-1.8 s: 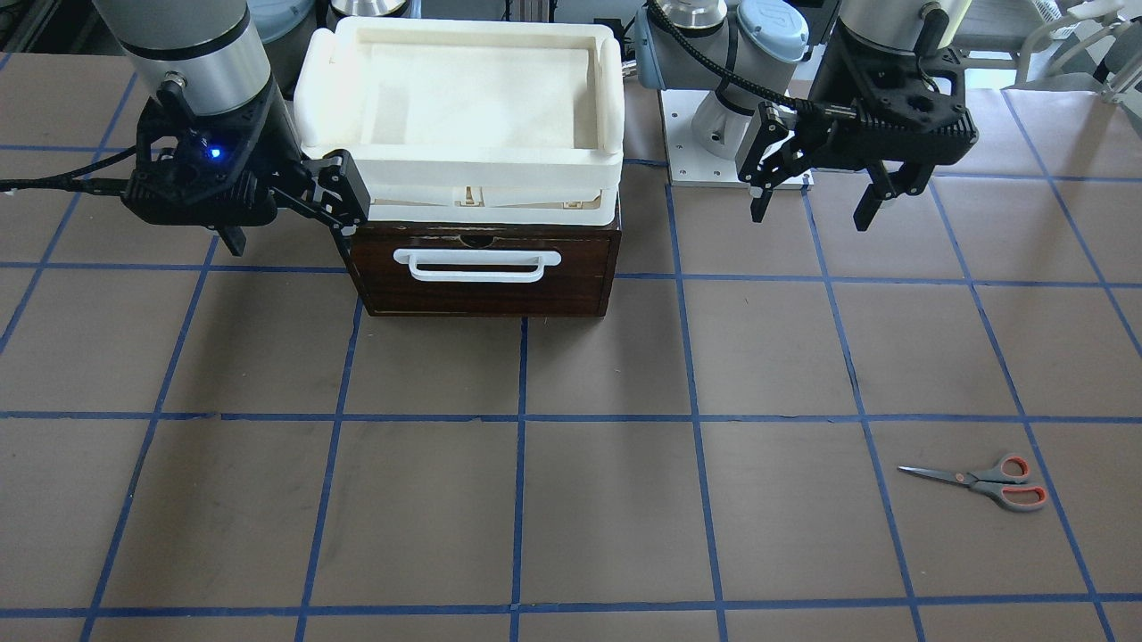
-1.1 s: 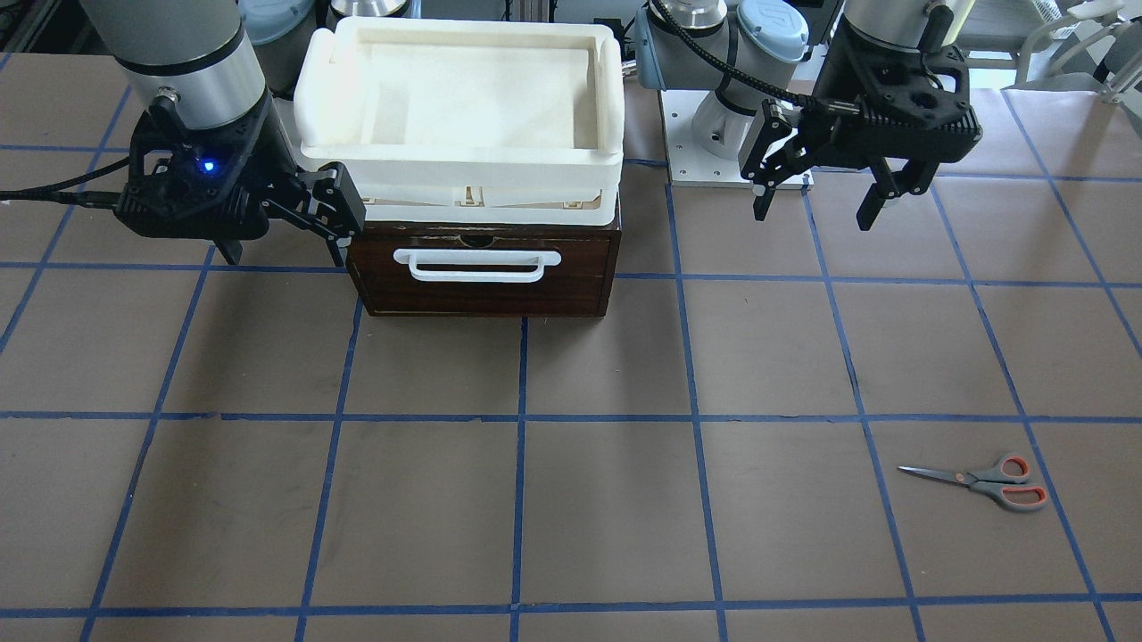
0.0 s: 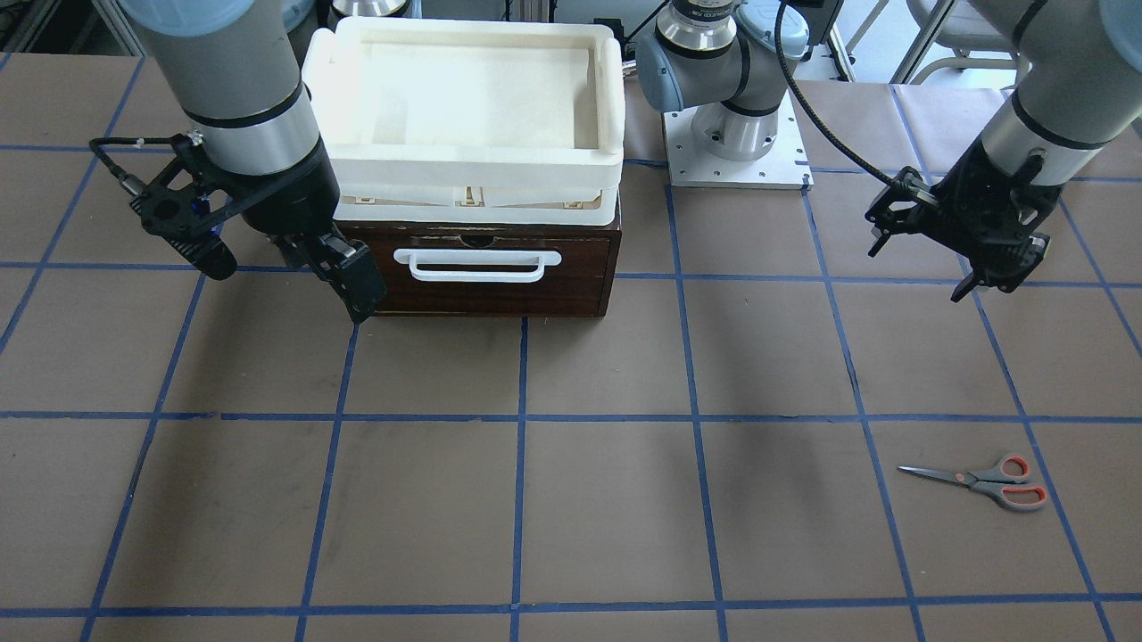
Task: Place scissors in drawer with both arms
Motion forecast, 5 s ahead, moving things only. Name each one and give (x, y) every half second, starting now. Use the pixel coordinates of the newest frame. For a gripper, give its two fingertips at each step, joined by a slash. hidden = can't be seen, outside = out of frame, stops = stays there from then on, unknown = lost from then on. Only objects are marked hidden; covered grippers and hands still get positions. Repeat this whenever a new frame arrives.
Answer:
robot's left gripper: (948, 294)/(871, 255) (943, 364)/(883, 317) (947, 429)/(902, 373) (967, 467)/(939, 405) (984, 500)/(965, 437) (984, 514)/(968, 451) (990, 510)/(971, 449) (983, 509)/(965, 450) (984, 508)/(967, 457) (978, 497)/(970, 472) (985, 498)/(976, 473)
robot's right gripper: (363, 321)/(306, 273) (417, 340)/(381, 279) (455, 350)/(431, 285) (470, 350)/(454, 284) (486, 346)/(473, 280) stops

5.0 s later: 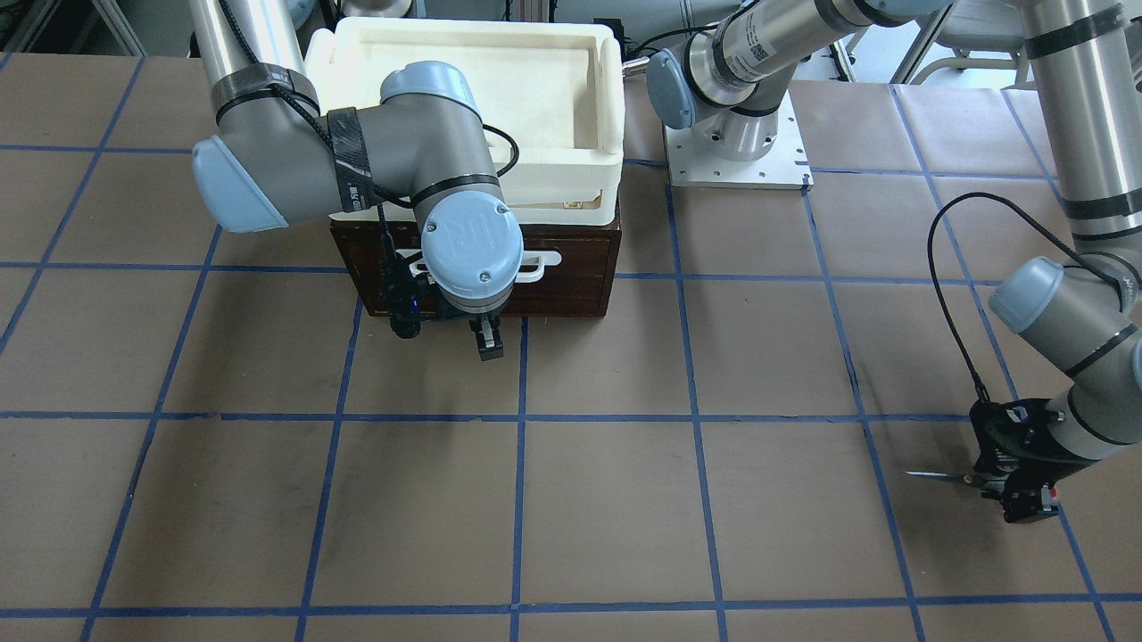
scissors with orange-grey handles: (994, 481) (980, 447) (967, 412) (916, 352) (855, 285) (832, 261) (838, 272) stops
wooden drawer with white handle: (484, 207) (484, 207) (484, 207) (483, 211) (482, 217) (482, 226) (482, 238) (481, 245) (480, 251) (478, 258) (478, 264)
robot's left gripper: (985, 498)/(976, 473) (998, 483)/(987, 456) (974, 438)/(958, 409) (910, 364)/(892, 335) (856, 292)/(839, 262) (825, 281)/(813, 251) (831, 296)/(818, 266) stops
robot's right gripper: (487, 337)/(474, 273) (487, 339)/(475, 275) (489, 342)/(475, 278) (491, 345)/(474, 282) (496, 358)/(477, 296) (497, 369)/(476, 307) (503, 392)/(481, 330) (504, 399)/(482, 336) (501, 406)/(478, 343) (498, 412)/(472, 349) (497, 420)/(470, 356)

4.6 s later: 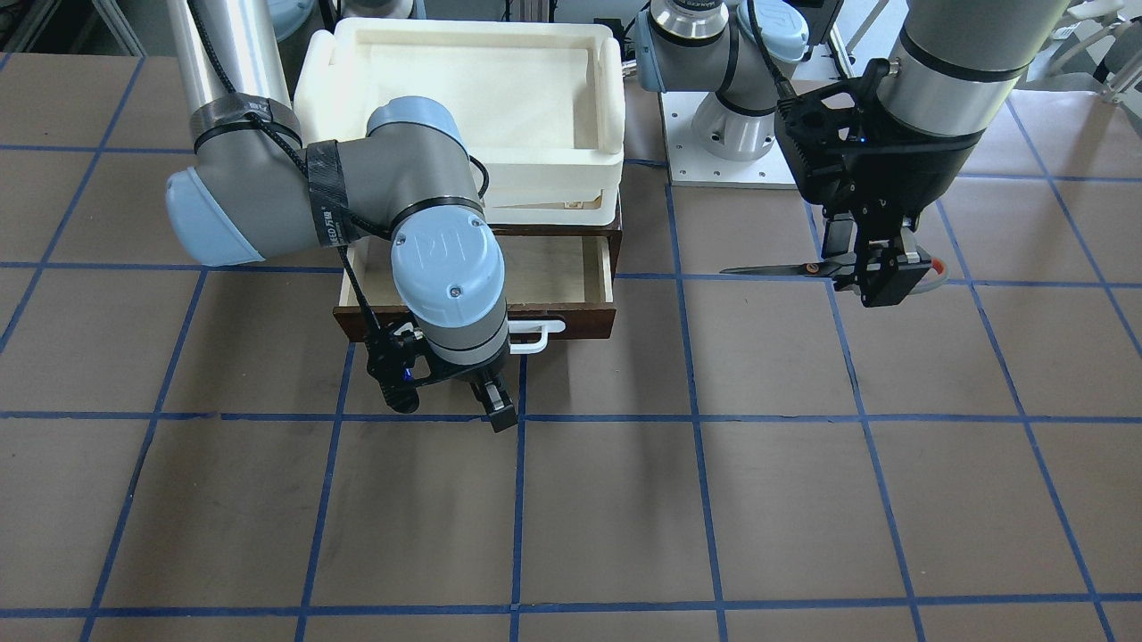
scissors with orange-grey handles: (844, 271) (843, 272) (841, 272) (840, 273) (839, 273) (837, 273) (830, 267) (821, 260) (815, 256) (814, 255) (803, 258)
wooden drawer with white handle: (478, 259) (478, 265) (478, 271) (478, 278) (477, 283) (477, 288) (476, 296) (474, 305) (472, 310) stops
robot's left gripper: (837, 298)/(824, 269) (836, 299)/(823, 269) (835, 299)/(822, 270) (832, 300)/(819, 270) (831, 301)/(818, 271) (833, 300)/(820, 270) (816, 301)/(804, 272) (810, 287)/(799, 257) (805, 281)/(795, 251) stops
robot's right gripper: (498, 413)/(472, 350) (498, 421)/(470, 358) (499, 428)/(470, 365) (501, 438)/(472, 375) (502, 445)/(472, 381) (503, 451)/(472, 387) (497, 458)/(465, 394) (497, 469)/(465, 405) (495, 473)/(462, 408) stops

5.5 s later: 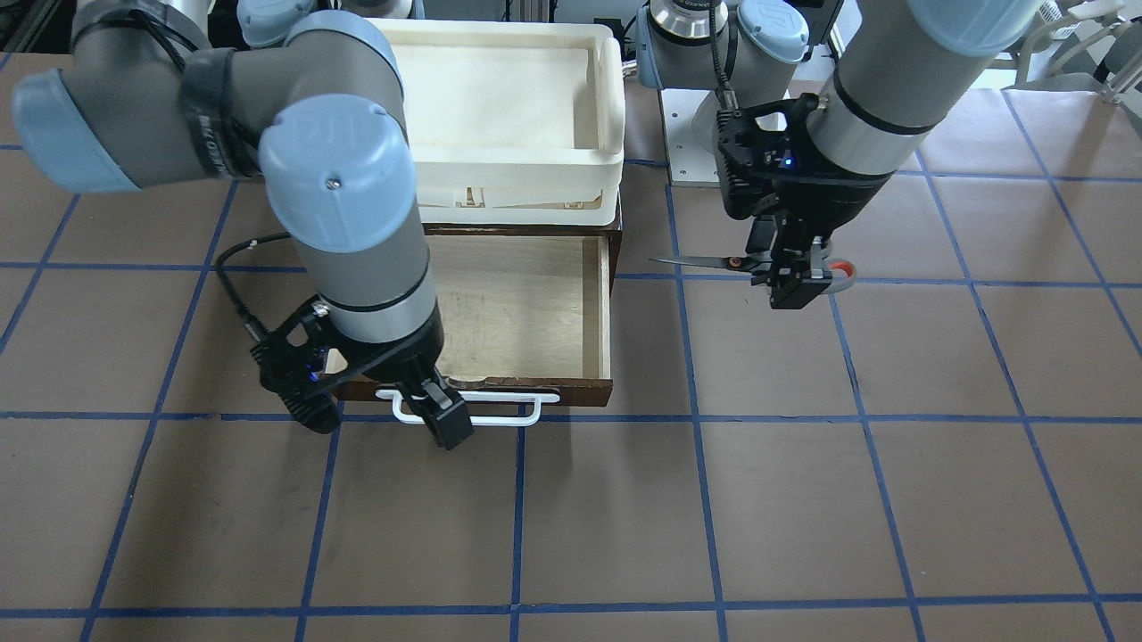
scissors with orange-grey handles: (764, 268) (676, 291) (596, 308) (533, 312) (512, 310) (500, 318) (494, 334) (489, 350) stops
robot's left gripper: (759, 291)/(752, 261) (675, 316)/(671, 285) (585, 334)/(584, 304) (528, 336)/(526, 308) (498, 332)/(497, 305) (486, 316)/(486, 308) (487, 314)/(487, 306) (483, 317)/(483, 268) (540, 325)/(530, 252) (680, 307)/(640, 236) (822, 299)/(736, 251)
robot's right gripper: (447, 440)/(399, 378) (319, 401)/(245, 356) (264, 348)/(167, 325) (277, 306)/(177, 292) (316, 289)/(219, 285) (325, 290)/(230, 287) (314, 286)/(218, 281) stops

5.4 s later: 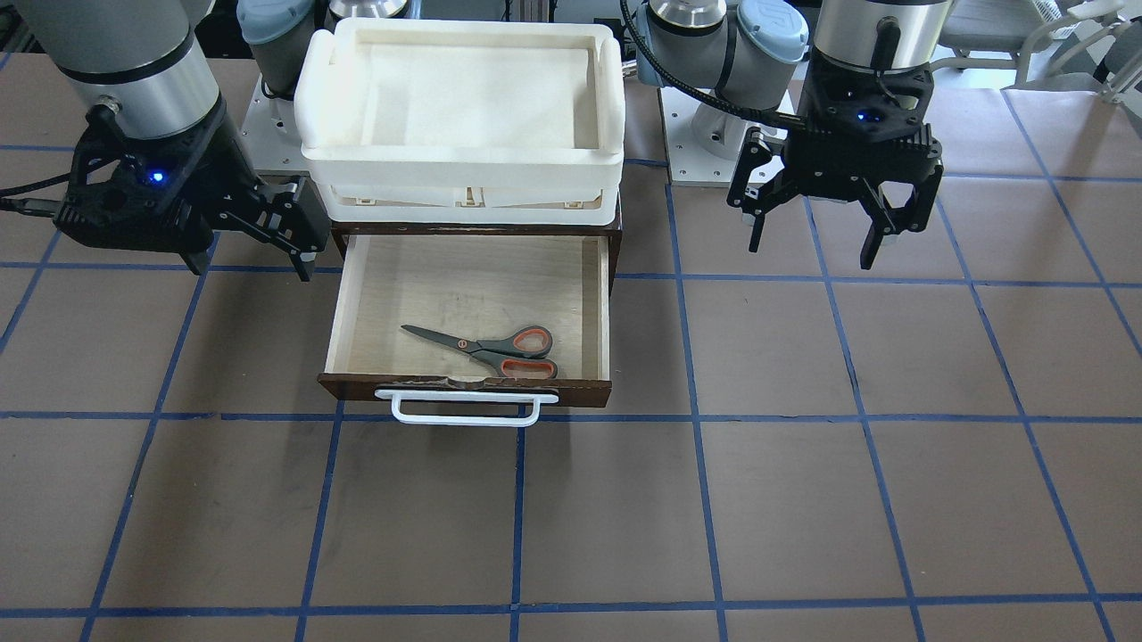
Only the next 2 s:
robot's left gripper: (853, 269)/(752, 253) (821, 247)/(729, 249) stops

